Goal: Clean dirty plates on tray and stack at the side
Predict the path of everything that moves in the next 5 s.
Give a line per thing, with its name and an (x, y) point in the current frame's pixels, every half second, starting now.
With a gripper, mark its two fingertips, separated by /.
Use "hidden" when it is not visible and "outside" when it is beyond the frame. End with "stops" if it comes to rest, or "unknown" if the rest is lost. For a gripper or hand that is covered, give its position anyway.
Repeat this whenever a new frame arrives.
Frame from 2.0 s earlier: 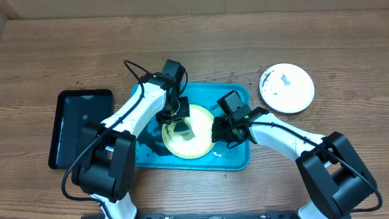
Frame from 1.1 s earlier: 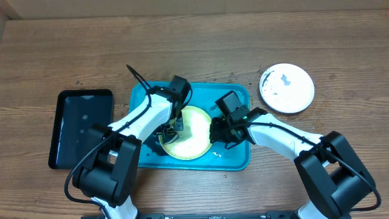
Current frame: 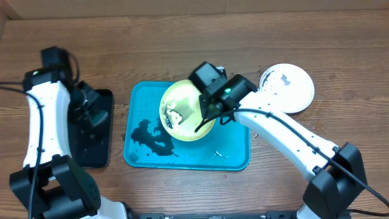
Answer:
yellow plate: (187, 110) (187, 107) (191, 107) (200, 97) (196, 94) (204, 84) (279, 72) (296, 79) (287, 88) stops
green sponge: (97, 116) (87, 126) (80, 134) (77, 133) stops
robot's left gripper: (90, 112)/(90, 112) (81, 123)/(81, 123) (72, 136)/(86, 116) (73, 135)/(89, 111) stops
robot's right gripper: (216, 104)/(216, 104) (212, 98)/(212, 98) (211, 98)/(211, 98) (217, 88)/(217, 88) (211, 89)/(211, 89) (231, 84)/(231, 84) (323, 79)/(323, 79) (316, 100)/(316, 100) (287, 95)/(309, 113) (293, 117)/(323, 136) (293, 136)/(325, 155)

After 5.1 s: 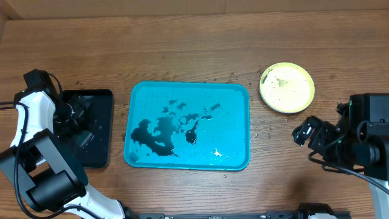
robot's left gripper: (73, 135)/(89, 110) (73, 135)/(89, 110) (74, 134)/(89, 110) (74, 134)/(89, 110) (74, 134)/(89, 110) (74, 134)/(89, 110) (74, 134)/(89, 110) (74, 134)/(89, 110) (74, 134)/(89, 110) (74, 132)/(90, 107) (71, 92)/(95, 73)
robot's right gripper: (295, 133)/(326, 152) (286, 117)/(315, 132) (276, 130)/(301, 138) (275, 128)/(299, 126) (275, 126)/(300, 124) (282, 123)/(309, 123) (286, 123)/(316, 123) stops

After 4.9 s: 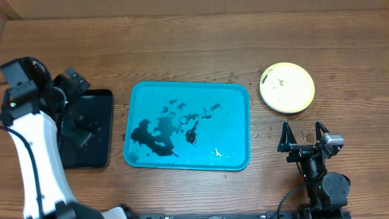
robot's left gripper: (65, 102)/(86, 79) (104, 98)/(134, 94) (110, 119)/(140, 117) (117, 124)/(147, 126) (117, 133)/(146, 133) (116, 127)/(148, 130) (113, 128)/(145, 129) (110, 129)/(142, 128) stops

